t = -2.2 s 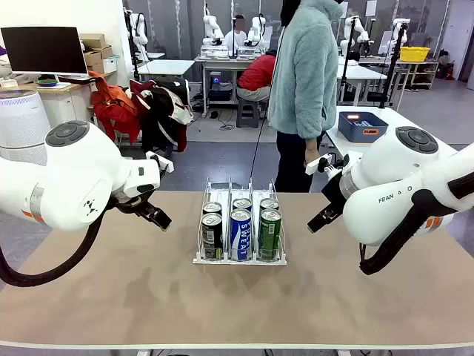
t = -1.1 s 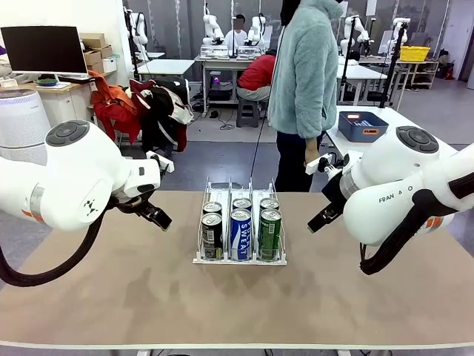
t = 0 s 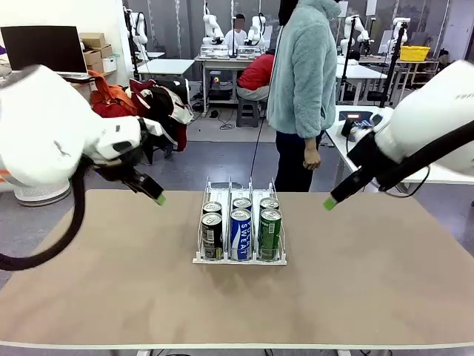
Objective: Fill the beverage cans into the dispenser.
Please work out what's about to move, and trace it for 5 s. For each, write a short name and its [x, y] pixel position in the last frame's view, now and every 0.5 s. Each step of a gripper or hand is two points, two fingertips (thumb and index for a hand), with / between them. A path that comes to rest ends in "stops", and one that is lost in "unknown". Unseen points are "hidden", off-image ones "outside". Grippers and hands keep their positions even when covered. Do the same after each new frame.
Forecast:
hand on the left: [319, 162]/[315, 168] [319, 162]/[315, 168] [320, 162]/[316, 168] [320, 162]/[316, 168] [320, 162]/[316, 168] [320, 162]/[316, 168] [320, 162]/[316, 168] [320, 162]/[316, 168] [320, 162]/[316, 168] [351, 139]/[353, 147] [369, 119]/[375, 127]
robot's left gripper: [161, 202]/[140, 189] [125, 156]/[107, 147] [103, 123]/[90, 116] [99, 117]/[86, 111] [99, 117]/[86, 111] [88, 106]/[78, 101] [78, 87]/[68, 80] stops
robot's right gripper: [344, 195]/[327, 206] [374, 155]/[363, 164] [404, 111]/[399, 118] [421, 96]/[415, 102] [419, 97]/[413, 104] [431, 85]/[426, 88] [458, 57]/[454, 59] [467, 48]/[461, 48] stops

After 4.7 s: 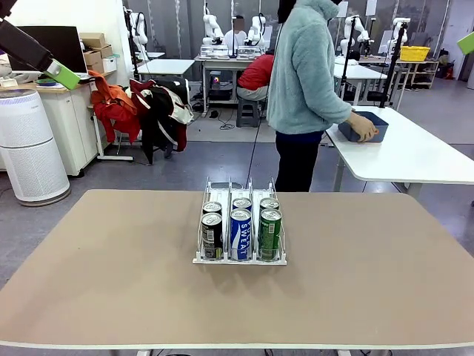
blue plastic bin: [363, 127] [361, 118] [346, 119] [323, 126] [298, 133] [259, 140] [258, 145] [259, 150] [264, 148] [272, 146] [274, 145]
green soda can: hidden hidden hidden hidden [290, 130] [254, 135] [253, 139] [251, 143] [256, 142] [264, 140] [268, 132]
hand on the left: [371, 123]/[378, 132] [368, 116]/[372, 124] [343, 115]/[345, 124] [303, 119]/[303, 130] [262, 123]/[260, 135] [218, 130]/[212, 137] [217, 135]/[210, 142] [216, 139]/[210, 147] [221, 136]/[216, 145] [229, 134]/[224, 143] [232, 131]/[227, 140]
hand on the right: outside [351, 102]/[357, 102] [345, 107]/[352, 106] [336, 114]/[345, 112] [324, 122]/[333, 120] [297, 128]/[307, 134] [298, 134]/[307, 139] [297, 138]/[308, 141] [303, 136]/[313, 139] [276, 130]/[286, 139] [262, 120]/[268, 135]

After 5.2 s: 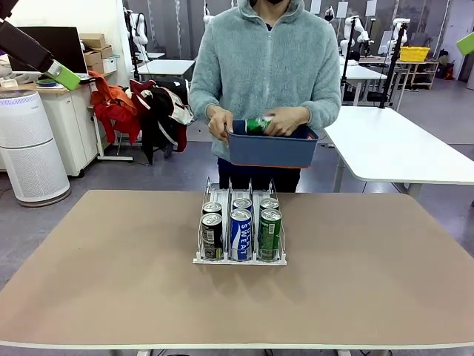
blue plastic bin: [271, 144] [266, 135] [243, 138] [239, 143] [243, 142] [250, 142] [256, 144] stops
green soda can: [268, 126] [290, 83] [353, 76] [351, 91] [345, 102] [351, 107] [358, 108] stops
dark can with white lettering: hidden [261, 130] [241, 134] [238, 138] [241, 137] [247, 137] [252, 139] stops
hand on the left: [230, 131]/[226, 139] [224, 125]/[221, 134] [204, 125]/[196, 132] [199, 130]/[191, 136] [202, 129]/[194, 136] [208, 130]/[202, 137] [213, 131]/[207, 139] stops
hand on the right: [264, 114]/[267, 132] [295, 78]/[281, 88] [341, 70]/[364, 87] [337, 85]/[362, 102] [333, 95]/[357, 113] [338, 100]/[363, 118] [344, 102]/[369, 120] [348, 100]/[373, 119] stops

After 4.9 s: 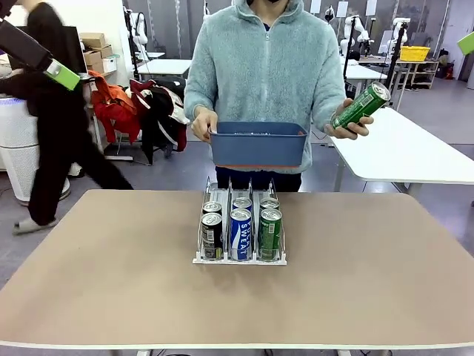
robot's right gripper: [466, 48]/[461, 49] [462, 52]/[456, 53] [419, 88]/[411, 86] [396, 88]/[385, 88] [396, 87]/[384, 86] [380, 91]/[367, 94] [375, 97]/[362, 100] [369, 101]/[360, 103] stops

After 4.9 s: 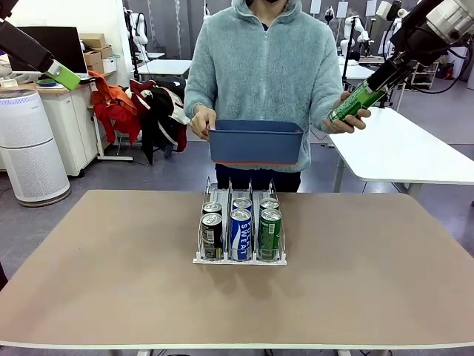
blue plastic bin: [256, 142] [256, 142] [254, 144] [252, 145] [254, 140] [259, 137] stops
green soda can: [356, 102] [356, 102] [357, 104] [357, 104] [358, 111] [362, 141] [356, 182] [351, 202] [350, 201] [328, 214] [303, 226]
dark can with white lettering: hidden hidden hidden [248, 141] [250, 136] [254, 133] stops
hand on the right: [345, 93]/[370, 113] [345, 93]/[370, 113] [348, 82]/[387, 128] [342, 101]/[375, 139] [301, 120]/[304, 152] [301, 118]/[307, 145] [301, 118]/[309, 142] [299, 118]/[308, 142] stops
robot's right gripper: [368, 100]/[359, 101] [367, 101]/[359, 102] [367, 102]/[359, 102] [367, 102]/[359, 102] [367, 103]/[358, 103] [375, 124]/[365, 125] [371, 180]/[365, 184] [359, 197]/[358, 202] [365, 193]/[361, 198] [338, 212]/[330, 221] [312, 222]/[300, 233]

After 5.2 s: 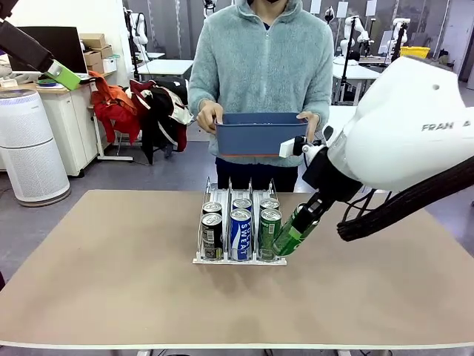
green soda can: [295, 229] [296, 231] [288, 228] [273, 225] [272, 225] [275, 229] [273, 234] stops
green soda can: [270, 234] [270, 234] [269, 233] [265, 228] [265, 223] stops
green soda can: [268, 222] [268, 222] [268, 221] [269, 216] [268, 213] stops
robot's right gripper: [307, 225]/[295, 236] [306, 227]/[294, 238] [298, 221]/[286, 230] [282, 214]/[270, 222] [281, 213]/[269, 220] [284, 219]/[272, 226] [281, 226]/[270, 234] [279, 227]/[269, 236] [281, 225]/[268, 236] [285, 215]/[268, 229] [286, 211]/[267, 224]

